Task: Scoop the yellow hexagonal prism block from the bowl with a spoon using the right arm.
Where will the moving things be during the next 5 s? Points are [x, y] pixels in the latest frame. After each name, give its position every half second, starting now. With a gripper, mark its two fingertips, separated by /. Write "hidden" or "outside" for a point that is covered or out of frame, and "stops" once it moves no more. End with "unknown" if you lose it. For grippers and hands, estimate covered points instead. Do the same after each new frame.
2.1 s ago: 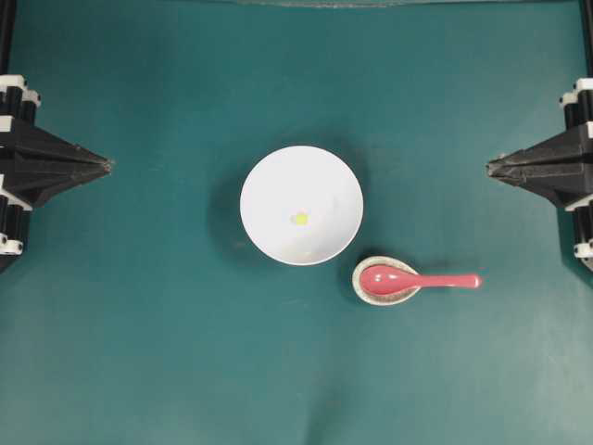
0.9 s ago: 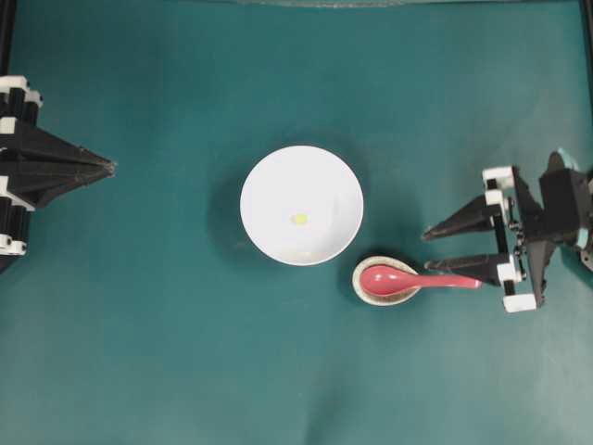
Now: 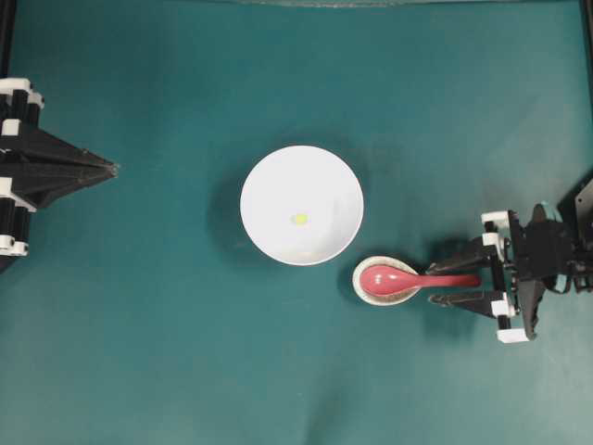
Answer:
red spoon: [413, 280] [413, 280] [413, 280] [413, 282] [408, 277] [393, 248] [379, 219] [364, 197] [353, 203] [346, 204] [325, 201]
yellow hexagonal block: [301, 219] [301, 219] [301, 219] [301, 219] [301, 219] [301, 219] [301, 219] [301, 219] [301, 219] [298, 219] [282, 218]
right gripper: [426, 271]/[429, 299] [429, 269]/[431, 296] [429, 270]/[431, 293] [428, 273]/[430, 289] [427, 268]/[427, 284] [414, 236]/[414, 253] [402, 204]/[401, 221] [386, 180]/[384, 197] [364, 189]/[363, 202] [358, 191]/[356, 205] [342, 189]/[339, 203]

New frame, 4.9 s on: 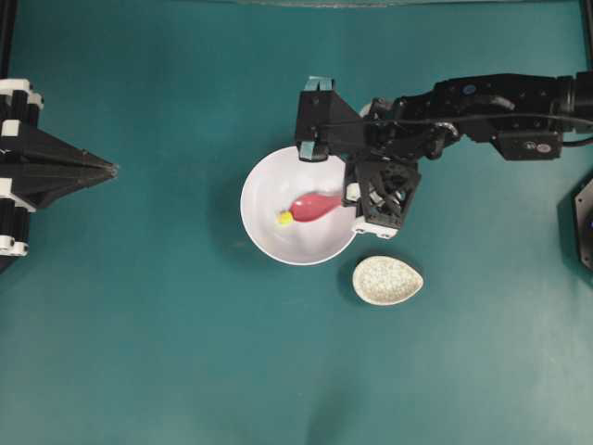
red spoon: [329, 201] [305, 202] [299, 199] [298, 198] [296, 198] [291, 196] [290, 195] [301, 192] [321, 188] [334, 185] [335, 185]
yellow hexagonal block: [285, 218] [264, 220] [258, 215] [256, 214] [254, 213] [252, 205] [252, 201] [263, 196] [283, 190] [296, 185] [297, 185]
right gripper: [347, 189]/[344, 203] [321, 190]/[318, 204] [312, 187]/[310, 200] [308, 185]/[306, 199] [303, 185]/[301, 199] [299, 183]/[297, 197] [299, 181]/[297, 197] [315, 179]/[313, 195] [341, 175]/[339, 193] [357, 172]/[356, 192] [358, 172]/[357, 192]

